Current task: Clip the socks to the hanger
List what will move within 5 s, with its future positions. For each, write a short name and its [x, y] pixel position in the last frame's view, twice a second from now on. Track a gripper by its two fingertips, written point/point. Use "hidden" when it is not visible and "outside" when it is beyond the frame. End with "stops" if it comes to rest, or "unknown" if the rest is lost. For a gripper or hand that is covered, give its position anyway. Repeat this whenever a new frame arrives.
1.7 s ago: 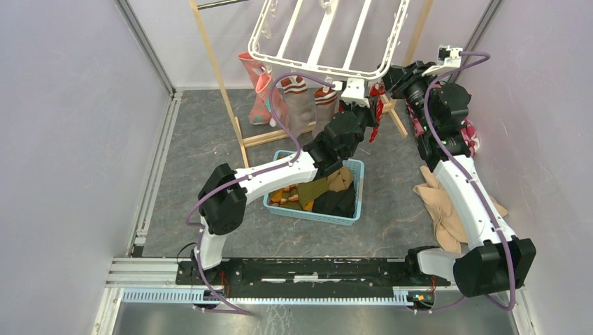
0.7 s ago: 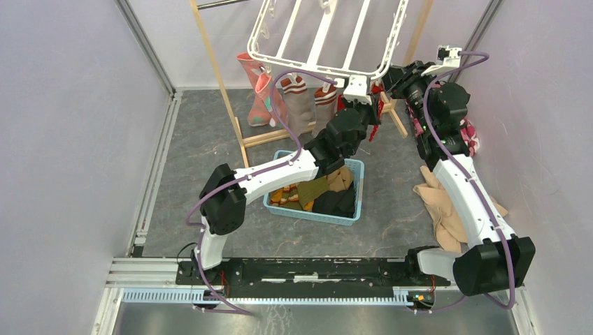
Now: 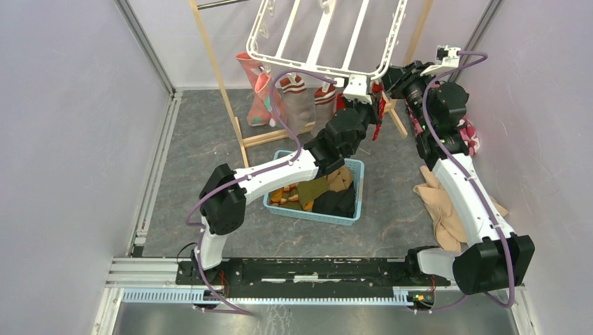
red sock with white pattern: [378, 113] [380, 113] [380, 112] [379, 113] [371, 121] [352, 140] [314, 172] [290, 191] [284, 196] stops
plain red sock: [347, 111] [347, 111] [347, 112] [348, 111] [351, 106] [351, 108] [340, 115] [336, 116] [341, 114] [337, 115] [330, 117]
grey sock with striped cuff: [324, 112] [324, 112] [323, 112] [323, 113] [324, 113] [324, 113] [326, 114] [327, 115] [324, 116] [318, 117] [311, 119]
robot's left gripper: [380, 92]/[380, 92] [382, 91]/[382, 91] [382, 91]/[382, 91] [381, 91]/[381, 91] [371, 106]/[371, 106] [354, 118]/[354, 118] [305, 167]/[305, 167] [280, 185]/[280, 185] [277, 188]/[277, 188] [279, 188]/[279, 188] [282, 189]/[282, 189]
robot's right gripper: [381, 65]/[386, 66] [381, 66]/[386, 66] [377, 65]/[394, 66] [390, 63]/[410, 64] [392, 79]/[417, 68] [408, 74]/[428, 63] [351, 116]/[365, 97] [340, 118]/[351, 104] [339, 113]/[349, 102] [346, 110]/[362, 95] [352, 100]/[353, 99]

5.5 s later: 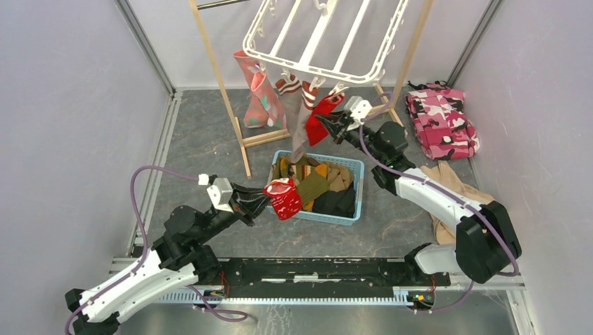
red sock with white pattern: [284, 198] [276, 200] [275, 199] [282, 195] [289, 192] [288, 192] [288, 194] [284, 196] [282, 193] [304, 160] [322, 114]
plain red sock: [322, 118] [276, 107] [299, 111] [321, 113] [344, 112] [363, 106] [361, 103] [330, 116] [289, 117] [289, 109] [303, 108]
grey sock with striped cuff: [291, 107] [268, 93] [277, 93] [285, 100] [294, 108] [305, 112] [307, 113] [291, 108] [272, 92] [278, 88] [281, 89]
grey sock with striped cuff: [304, 120] [273, 104] [288, 102] [303, 108] [320, 114] [335, 113] [335, 111] [313, 112] [279, 102] [283, 100] [294, 113]
pink patterned sock: [252, 88] [250, 76] [252, 78] [253, 82] [253, 90] [254, 100] [254, 102] [251, 93] [265, 66] [273, 58] [265, 67]
pink patterned sock: [268, 101] [255, 83] [261, 86] [267, 94] [273, 103] [279, 108] [280, 109] [270, 100] [263, 75] [264, 69] [262, 78]
robot's left gripper: [280, 189]/[280, 189] [271, 192]/[271, 192] [267, 191]/[267, 191] [279, 183]/[279, 183] [281, 183]/[281, 183] [281, 184]/[281, 184] [282, 186]/[282, 186] [279, 189]/[279, 189] [261, 190]/[261, 190] [305, 159]/[305, 159] [326, 102]/[326, 102]
robot's right gripper: [316, 113]/[316, 113] [274, 99]/[274, 99] [278, 139]/[293, 121] [305, 159]/[321, 134] [310, 161]/[326, 134] [374, 115]/[405, 99] [357, 95]/[378, 74] [317, 131]/[330, 109] [298, 165]/[312, 137] [326, 133]/[346, 112] [346, 112]/[370, 92]

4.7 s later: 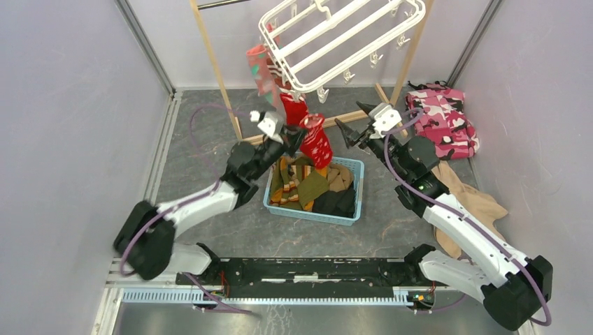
red sock with white pattern: [315, 141] [321, 114] [318, 111] [318, 115] stops
pink patterned sock: [268, 63] [263, 68] [256, 71] stops
pink patterned sock: [262, 74] [260, 79] [253, 80] stops
robot's left gripper: [311, 126]/[311, 126] [324, 100]/[324, 100] [315, 97]/[315, 97] stops
robot's right gripper: [336, 118]/[356, 102] [338, 115]/[360, 91] [350, 104]/[370, 78] [341, 107]/[351, 81] [324, 104]/[334, 80] [320, 101]/[329, 78] [315, 101]/[324, 78] [316, 99]/[322, 80] [318, 100]/[325, 79] [312, 101]/[320, 76] [310, 100]/[317, 74]

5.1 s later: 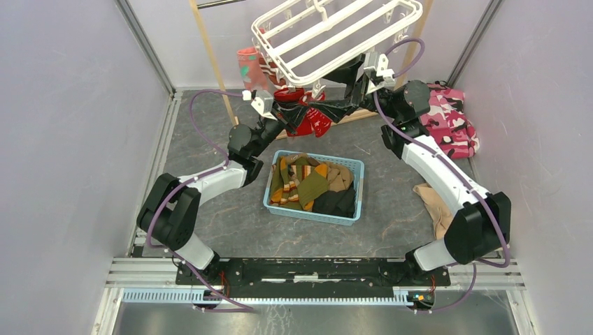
robot's right gripper: [309, 100]/[317, 73] [308, 98]/[314, 73] [309, 94]/[313, 76] [309, 96]/[313, 76] [310, 92]/[312, 80] [310, 87]/[311, 83] [308, 94]/[311, 78] [308, 98]/[310, 78] [306, 101]/[308, 75] [302, 98]/[304, 72] [303, 91]/[306, 69]

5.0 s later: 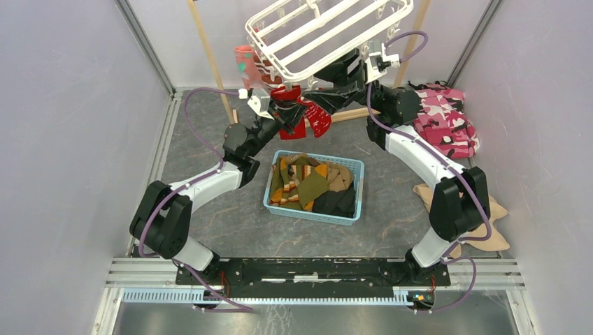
red sock with white pattern: [316, 117] [316, 117] [316, 117] [316, 117] [314, 120] [315, 124] [317, 125] [319, 127] [319, 129] stops

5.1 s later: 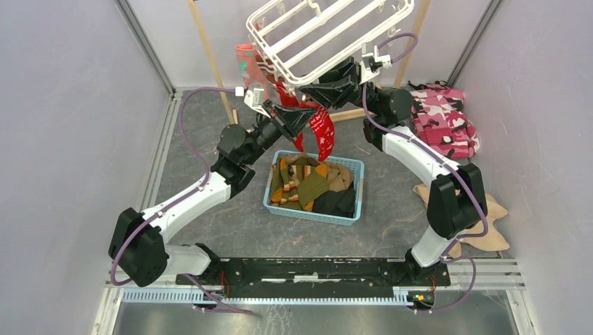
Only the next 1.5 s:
red sock with white pattern: [321, 132] [320, 132] [330, 122] [338, 114]
plain red sock: [293, 117] [295, 117] [305, 117] [313, 118]
grey sock with striped cuff: [280, 98] [281, 100] [286, 103] [291, 106]
pink patterned sock: [252, 65] [248, 68] [248, 73] [247, 78]
pink patterned sock: [250, 72] [247, 75] [251, 82] [254, 87]
robot's left gripper: [316, 108]/[316, 108] [315, 107]/[317, 108] [303, 109]/[310, 113] [276, 122]/[292, 133]
robot's right gripper: [301, 86]/[302, 76] [304, 99]/[310, 73] [321, 111]/[333, 84] [348, 119]/[369, 96]

